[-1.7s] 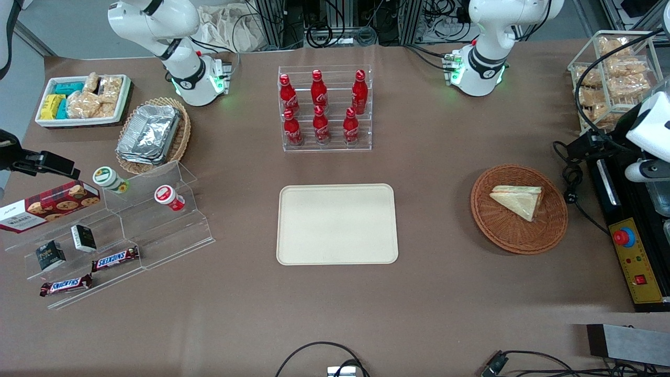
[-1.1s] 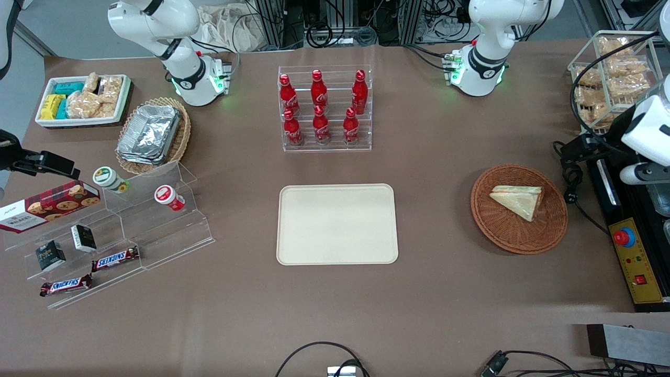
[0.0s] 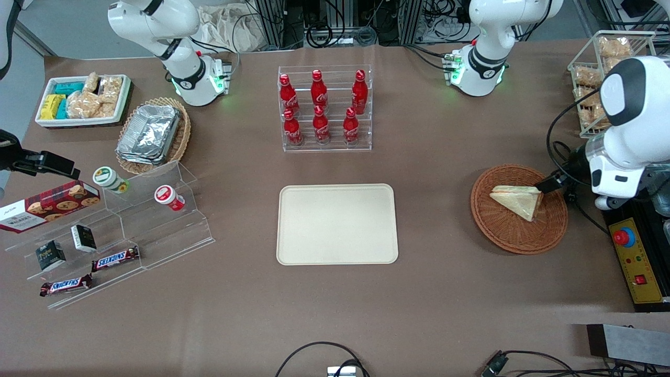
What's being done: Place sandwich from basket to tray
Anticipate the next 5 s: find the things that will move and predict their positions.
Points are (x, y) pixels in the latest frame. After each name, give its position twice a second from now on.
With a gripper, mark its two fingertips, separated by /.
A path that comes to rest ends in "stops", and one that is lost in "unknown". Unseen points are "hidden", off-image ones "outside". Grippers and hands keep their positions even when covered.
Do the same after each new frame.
triangular sandwich: (518, 201) (518, 201) (518, 201) (518, 201) (518, 201) (518, 201) (518, 201) (517, 201) (514, 201) (507, 202) (499, 202)
gripper: (539, 187)/(564, 168) (540, 191)/(559, 169) (545, 197)/(559, 174) (537, 201)/(547, 177) (531, 202)/(540, 179) (531, 204)/(539, 180) (528, 207)/(535, 184) (523, 204)/(529, 189) (522, 201)/(525, 195) (519, 200)/(522, 194) (512, 202)/(516, 198)

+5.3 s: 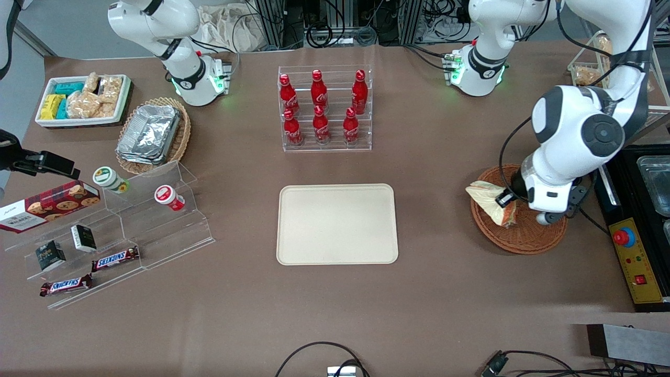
triangular sandwich: (494, 202) (453, 205) (411, 207) (387, 211) (377, 214) (372, 214) stops
gripper: (498, 201)/(502, 198) (454, 201)/(459, 198) (410, 200)/(415, 199) (384, 204)/(390, 203) (376, 211)/(383, 211) (372, 214)/(378, 213) (365, 213)/(372, 213) (364, 214)/(372, 214) (355, 216)/(379, 215) (358, 219)/(382, 217) (390, 229)/(418, 222)

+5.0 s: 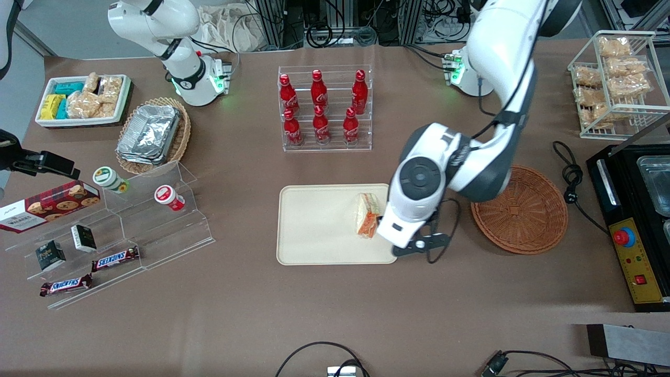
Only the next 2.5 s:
gripper: (390, 229)/(418, 222) (432, 235)/(463, 222) (463, 236)/(496, 219) (538, 221)/(575, 208) (561, 195)/(604, 190) (573, 168)/(617, 163)

